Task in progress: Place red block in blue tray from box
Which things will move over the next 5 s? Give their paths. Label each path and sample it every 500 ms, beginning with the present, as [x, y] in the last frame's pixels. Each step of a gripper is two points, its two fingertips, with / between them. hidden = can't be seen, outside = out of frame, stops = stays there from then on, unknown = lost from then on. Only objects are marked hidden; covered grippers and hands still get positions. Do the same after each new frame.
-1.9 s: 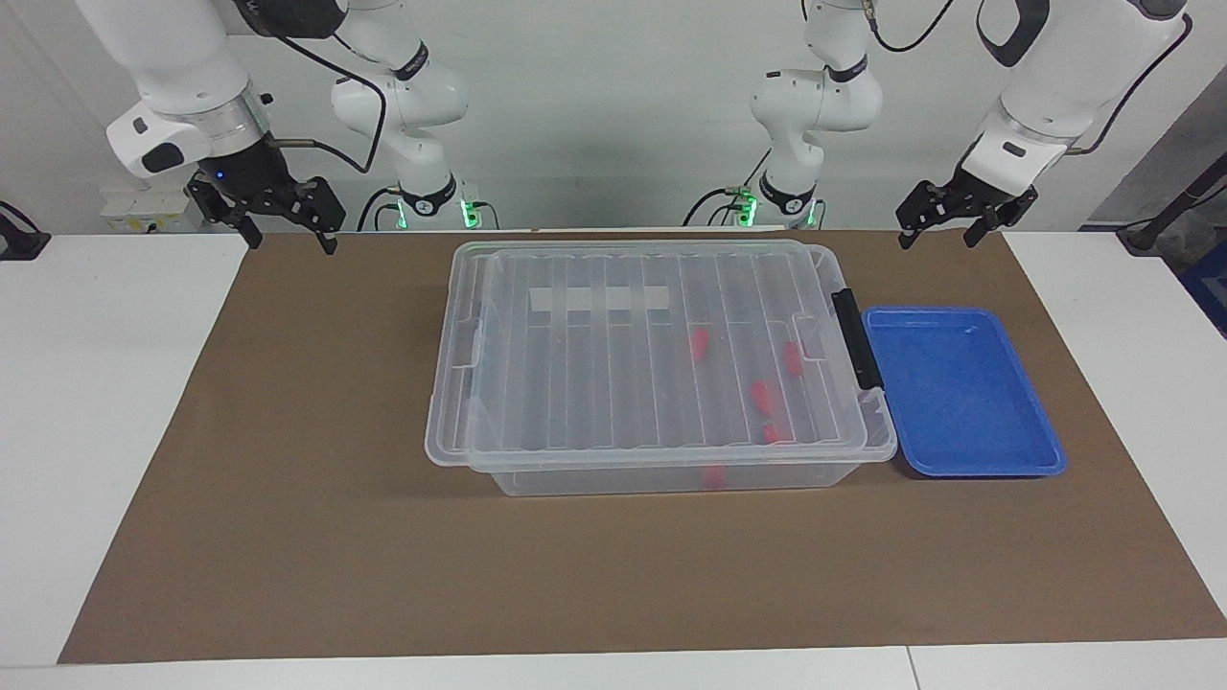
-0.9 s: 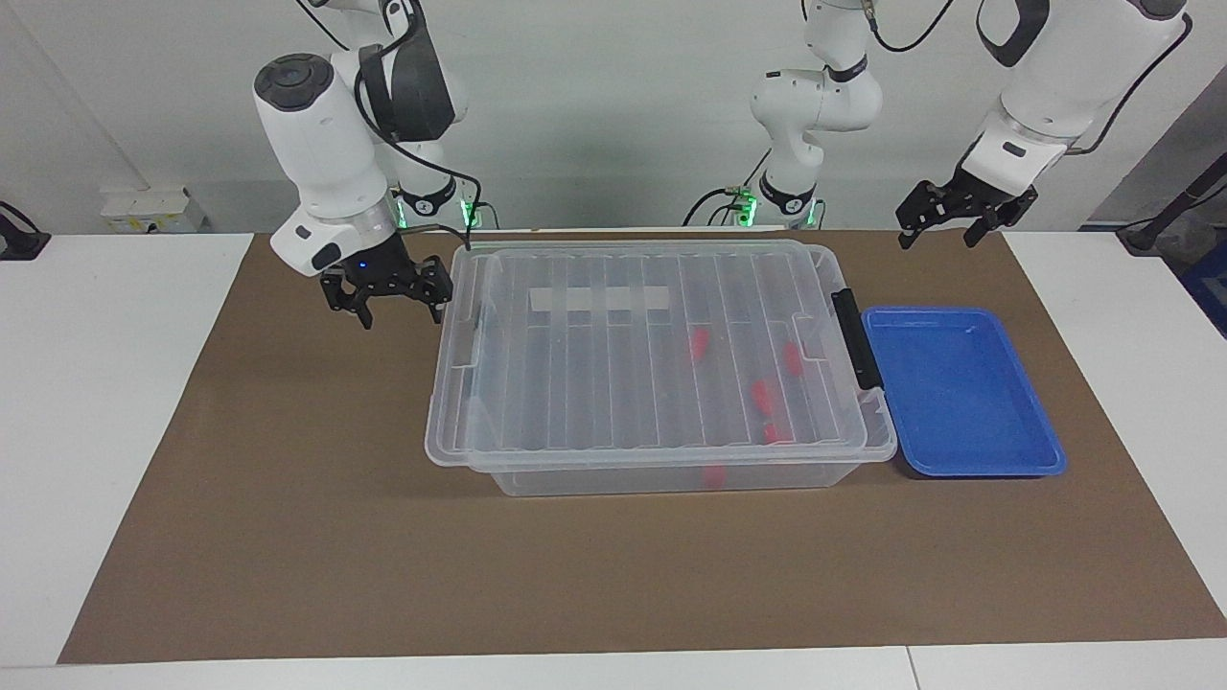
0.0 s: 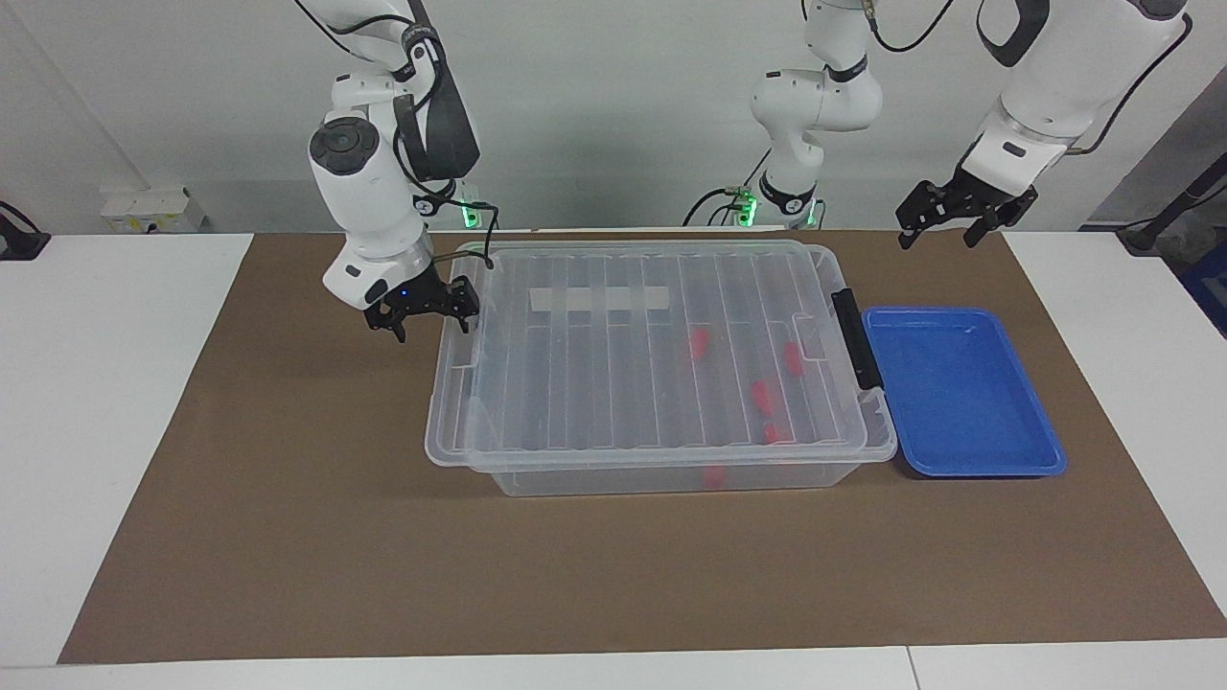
clear plastic box lid: [638, 347] [638, 347] [602, 347] [563, 346] [535, 345] [521, 345] stops
robot's left gripper: [909, 243]/[969, 241] [909, 243]/[969, 241] [909, 243]/[969, 241] [909, 243]/[969, 241] [909, 243]/[969, 241] [909, 243]/[969, 241] [909, 243]/[969, 241] [909, 243]/[969, 241] [908, 243]/[969, 241] [873, 262]/[927, 248] [768, 281]/[817, 262]
robot's right gripper: [405, 337]/[463, 329] [397, 340]/[455, 331] [358, 343]/[418, 334] [324, 340]/[384, 332] [293, 337]/[353, 329] [284, 333]/[345, 324] [273, 309]/[337, 302] [242, 272]/[312, 271] [197, 215]/[267, 222] [219, 220]/[289, 225] [221, 221]/[292, 227]

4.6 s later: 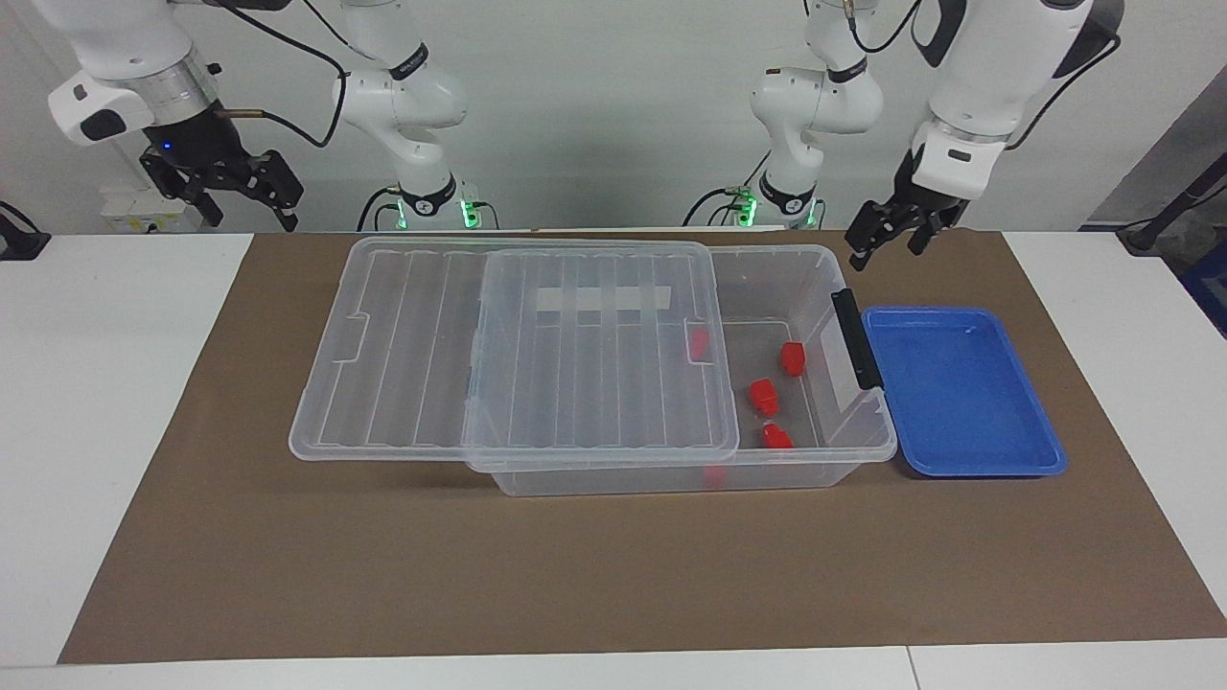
red block: [763, 397] [763, 397] [763, 397] [763, 397] [763, 397] [763, 397] [763, 397] [765, 398] [767, 399] [771, 391] [786, 362]
robot's left gripper: [861, 265]/[914, 250] [762, 287]/[810, 267] [745, 342]/[790, 322] [774, 366]/[819, 347] [760, 389]/[804, 371] [746, 404]/[789, 387] [743, 407]/[787, 392] [744, 406]/[786, 394] [755, 406]/[772, 401] [758, 399]/[775, 395] [771, 367]/[789, 362]

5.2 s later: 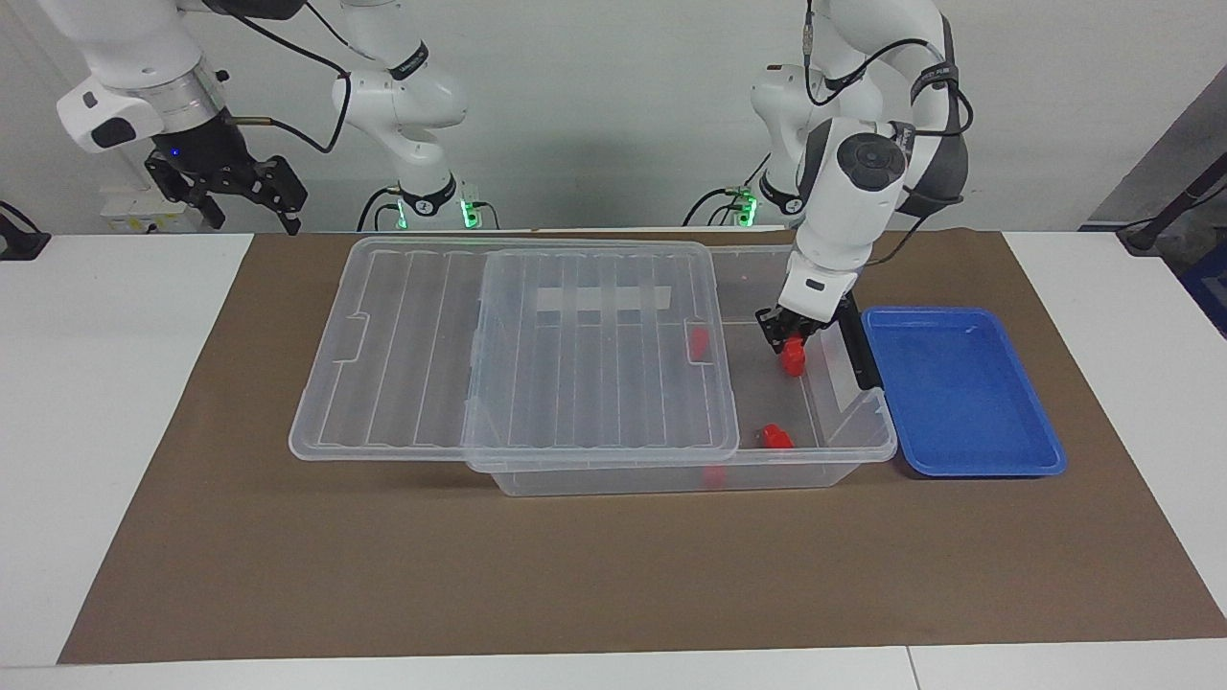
clear plastic box lid: [521, 345] [521, 345] [521, 345] [521, 345] [521, 345] [521, 345] [521, 345] [521, 345] [521, 345] [529, 345] [553, 346]
red block: [794, 345] [830, 310] [898, 306] [979, 303] [1003, 312] [975, 348] [948, 381] [935, 395] stops
robot's left gripper: [779, 350]/[797, 345] [818, 312]/[838, 307] [882, 308]/[903, 305] [965, 302]/[987, 300] [1001, 307]/[1022, 306] [961, 354]/[981, 353] [935, 384]/[954, 383] [925, 397]/[943, 395] [920, 396]/[947, 394] [911, 394]/[960, 391] [921, 380]/[972, 377]
robot's right gripper: [222, 223]/[292, 229] [222, 223]/[292, 229] [222, 223]/[292, 229] [225, 226]/[295, 232] [227, 228]/[296, 234] [228, 233]/[297, 239] [232, 295]/[256, 296] [270, 347]/[270, 347] [297, 362]/[297, 362] [320, 364]/[321, 364] [349, 365]/[350, 365]

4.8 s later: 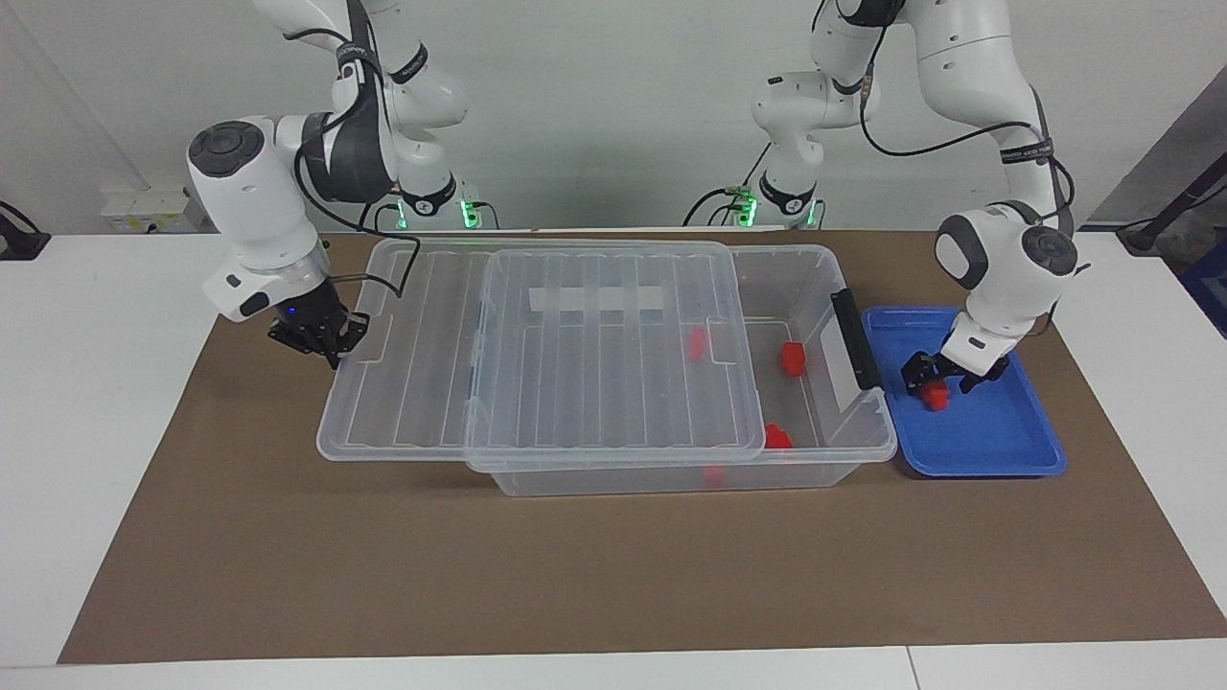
clear plastic box lid: [544, 345] [568, 347] [596, 347] [619, 347] [638, 347] [640, 347] [649, 347] [654, 347] stops
robot's left gripper: [914, 391]/[963, 388] [943, 343]/[997, 340] [942, 310]/[1003, 309] [929, 289]/[991, 289] [907, 286]/[970, 290] [910, 286]/[972, 289] stops
robot's right gripper: [339, 364]/[340, 364] [363, 367]/[364, 367] [391, 369]/[392, 369] [415, 372]/[416, 372] [435, 372]/[436, 372] [436, 372]/[437, 372] [445, 373]/[446, 373] [449, 372]/[450, 372] [445, 372]/[453, 371] [367, 352]/[421, 348] [285, 298]/[352, 300]

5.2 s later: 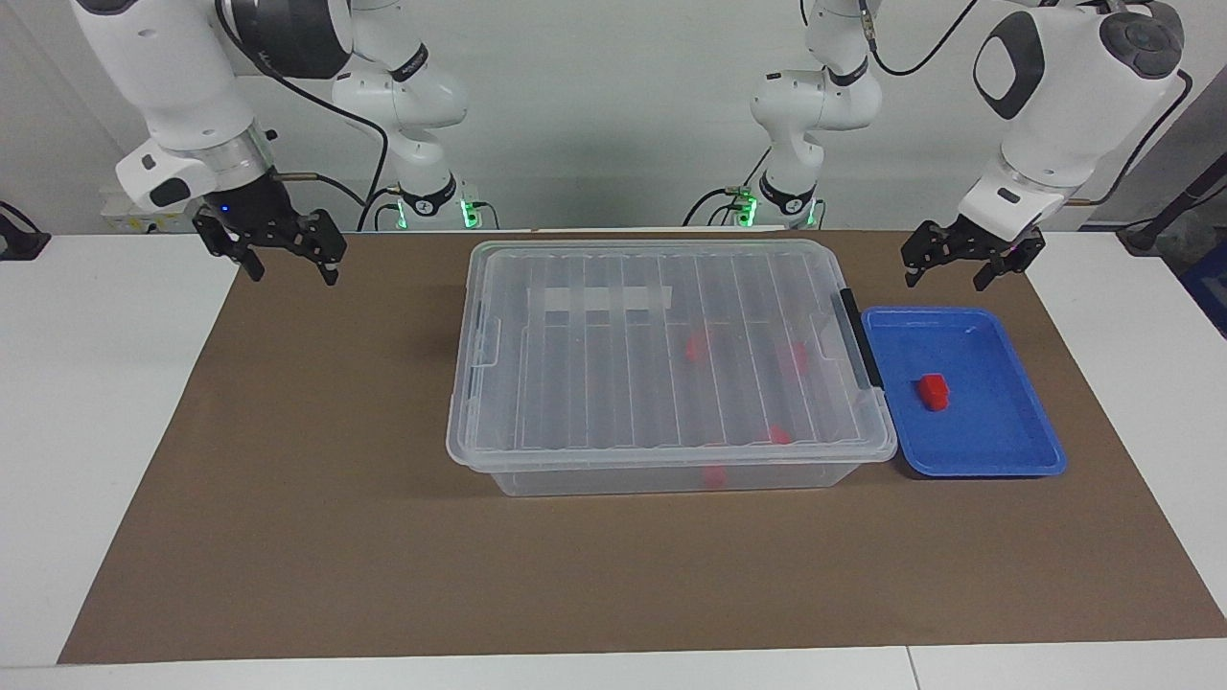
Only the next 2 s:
robot's right gripper: [260, 273]/[329, 277] [235, 243]/[303, 250] [237, 243]/[305, 249] [248, 245]/[317, 250] [248, 244]/[317, 249]

